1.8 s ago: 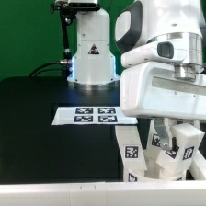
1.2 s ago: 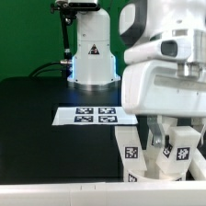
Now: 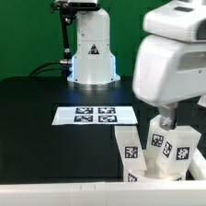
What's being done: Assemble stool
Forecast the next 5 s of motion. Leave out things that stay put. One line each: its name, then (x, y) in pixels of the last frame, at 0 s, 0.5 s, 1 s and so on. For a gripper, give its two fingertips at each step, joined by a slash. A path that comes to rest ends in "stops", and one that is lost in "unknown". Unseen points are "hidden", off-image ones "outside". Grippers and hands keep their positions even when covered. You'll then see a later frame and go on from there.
white stool leg: (131, 151) (131, 151) (131, 151) (131, 150) (131, 149) (130, 148) (133, 146) (141, 145) stops
white stool leg: (160, 140) (160, 140) (160, 140) (161, 140) (163, 140) (167, 141) (173, 141) (182, 142) (182, 142) (183, 142) (180, 141)
round white stool seat: (154, 175) (154, 175) (154, 175) (155, 175) (155, 174) (154, 173) (157, 173) (165, 173) (165, 173) (165, 171) (164, 171)
gripper: (173, 127)/(197, 117) (179, 133)/(187, 119) (192, 140)/(182, 123) (180, 148)/(173, 132) (175, 144)/(176, 136) (167, 140)/(182, 137) (164, 138)/(186, 141) (172, 137)/(195, 144) (175, 138)/(188, 148) (186, 139)/(185, 148) (184, 136)/(187, 150)

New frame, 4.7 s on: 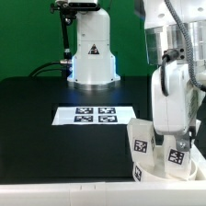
white stool leg: (177, 154) (175, 153) (173, 152) (172, 152) (172, 152) (172, 151) (173, 151) (176, 151) (184, 150) (188, 152) (190, 154)
white stool leg: (142, 145) (140, 145) (138, 146) (137, 146) (137, 146) (136, 146) (135, 145) (138, 147) (140, 149) (142, 151) (143, 153)
white stool leg: (182, 142) (179, 141) (176, 140) (174, 139) (174, 139) (174, 139) (174, 140) (173, 139) (167, 138) (165, 139) (165, 140)
round white stool seat: (165, 171) (164, 171) (162, 171) (161, 171) (161, 171) (160, 171) (160, 171) (162, 171) (164, 170) (165, 172) (164, 174)
gripper: (189, 139)/(186, 147) (178, 126)/(194, 142) (170, 120)/(204, 130) (162, 124)/outside (155, 132)/(193, 126) (153, 153)/(188, 147) (160, 151)/(181, 150) (169, 148)/(188, 153) (177, 144)/(190, 151) (190, 146)/(187, 154) (188, 138)/(189, 153)

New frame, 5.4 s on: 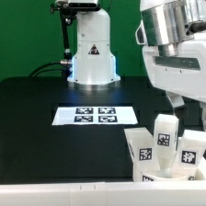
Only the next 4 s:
white stool leg: (190, 154) (190, 154) (190, 154) (190, 154) (190, 154) (186, 153) (176, 152) (165, 154) (153, 155)
white stool leg: (143, 153) (143, 153) (143, 153) (143, 153) (143, 153) (141, 148) (138, 140) (142, 137) (152, 135)
white stool leg: (165, 140) (165, 140) (165, 140) (165, 140) (165, 140) (168, 138) (175, 136) (183, 140) (187, 149)
round white stool seat: (164, 174) (164, 174) (164, 174) (164, 174) (164, 174) (163, 171) (162, 167) (162, 168) (164, 171)
gripper: (182, 119)/outside (178, 119)/outside (173, 125)/outside (180, 132)/outside (188, 151)/(195, 137) (184, 154)/(193, 146) (158, 149)/(178, 147) (155, 149)/(177, 152) (147, 148)/(162, 156)

